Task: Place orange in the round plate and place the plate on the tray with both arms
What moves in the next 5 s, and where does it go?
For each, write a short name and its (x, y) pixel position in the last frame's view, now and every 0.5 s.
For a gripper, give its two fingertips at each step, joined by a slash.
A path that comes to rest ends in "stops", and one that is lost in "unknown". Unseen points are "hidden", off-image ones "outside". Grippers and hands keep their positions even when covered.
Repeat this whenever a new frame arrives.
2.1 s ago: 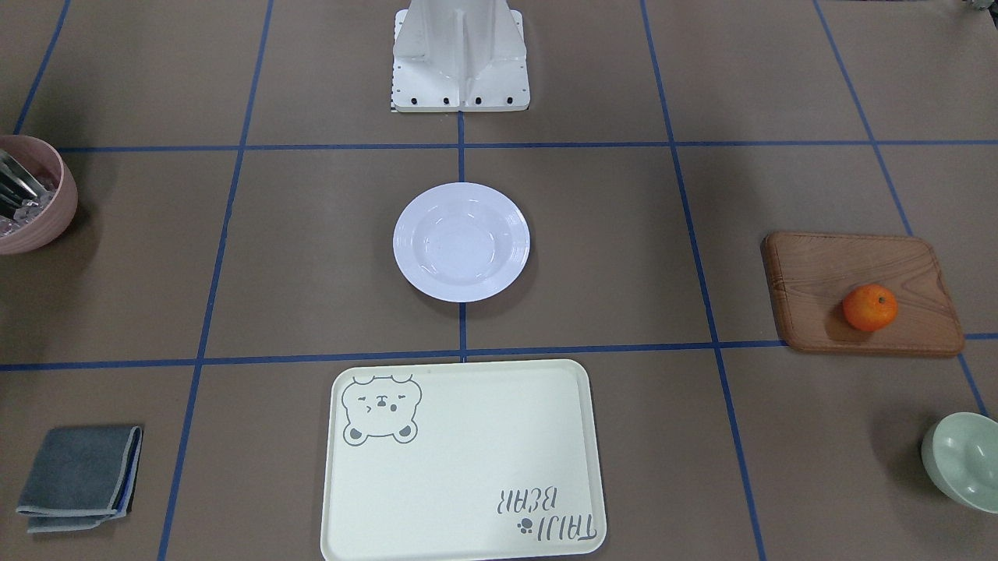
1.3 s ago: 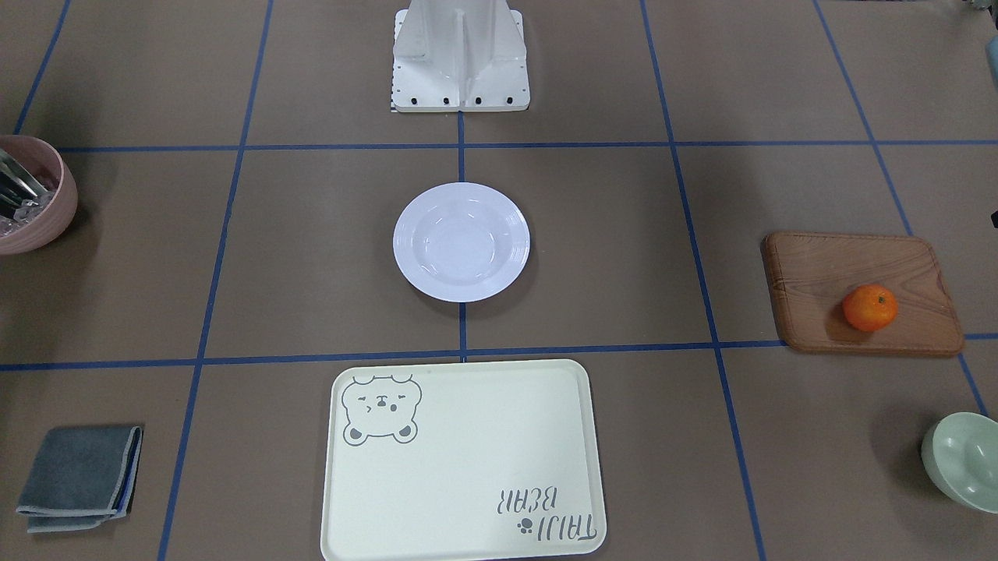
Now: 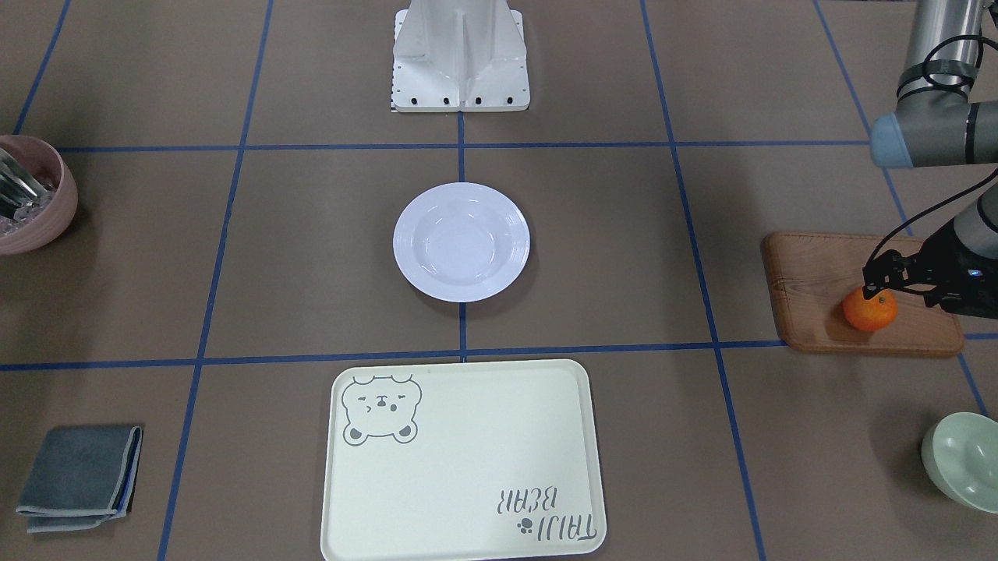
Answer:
orange: (870, 309) (868, 309) (847, 308) (786, 306) (687, 289) (568, 263) (464, 240) (457, 237) stops
robot's left gripper: (925, 301)/(868, 293) (891, 308)/(837, 298) (880, 309)/(839, 302) (828, 313)/(787, 305) (657, 262)/(616, 258) (534, 229)/(493, 226) (486, 236)/(446, 234) (480, 232)/(438, 228) (514, 232)/(460, 227) (622, 241)/(566, 232) (739, 259)/(682, 246)
robot's right gripper: outside outside outside outside outside (12, 233)/outside (25, 236)/outside (54, 243)/outside (144, 251)/(85, 273) (302, 242)/(251, 259) (381, 238)/(341, 252)

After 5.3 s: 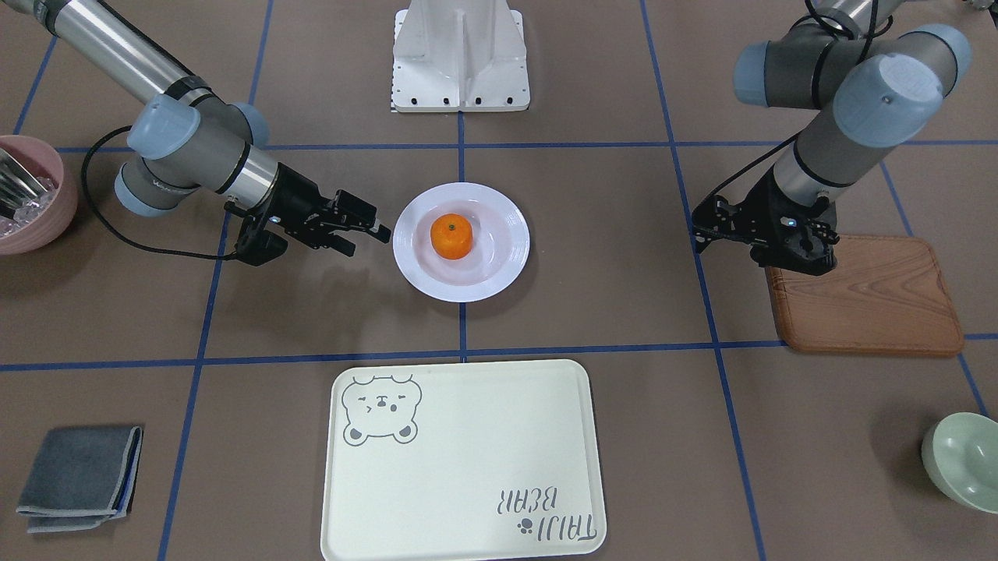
orange: (452, 235) (452, 235) (453, 235) (462, 237) (471, 238) (476, 269) (480, 308) (483, 358) (480, 436) (477, 470) (475, 473)
white round plate: (462, 242) (462, 242) (462, 242) (470, 242) (479, 243) (475, 267) (468, 297) (464, 340) (468, 414) (469, 448) (468, 451)
robot's left gripper: (757, 261)/(699, 248) (774, 265)/(715, 252) (779, 264)/(721, 253) (782, 261)/(723, 249) (788, 259)/(729, 248) (791, 260)/(732, 249) (803, 263)/(743, 253) (904, 284)/(838, 271) (975, 290)/(904, 275) (983, 289)/(910, 274) (993, 289)/(919, 274)
robot's right gripper: (389, 239)/(355, 251) (411, 228)/(382, 239) (426, 226)/(399, 235) (430, 228)/(407, 236) (434, 229)/(425, 232) (441, 232)/(438, 233) (430, 250)/(429, 251) (414, 307)/(414, 307) (436, 376)/(436, 376) (437, 398)/(437, 398) (442, 394)/(436, 386)

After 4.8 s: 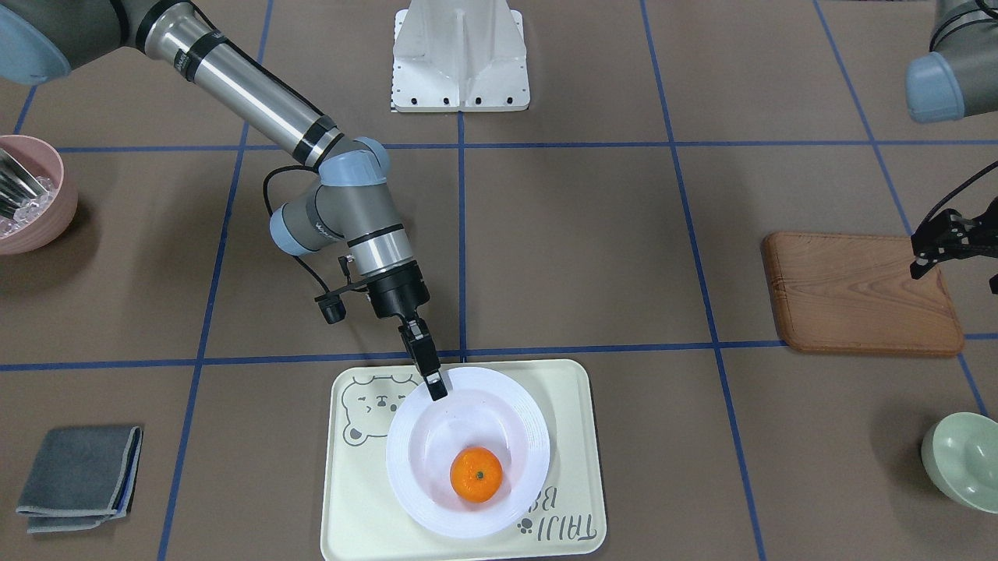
robot's left gripper: (988, 289)/(915, 274) (995, 290)/(920, 275) (996, 289)/(922, 275) outside/(924, 275) outside/(935, 273) outside/(987, 266) outside outside outside outside outside
robot's right gripper: (439, 399)/(438, 398) (435, 356)/(427, 348) (405, 289)/(390, 290) (352, 307)/(317, 317) (165, 342)/(114, 356) outside outside outside outside outside outside

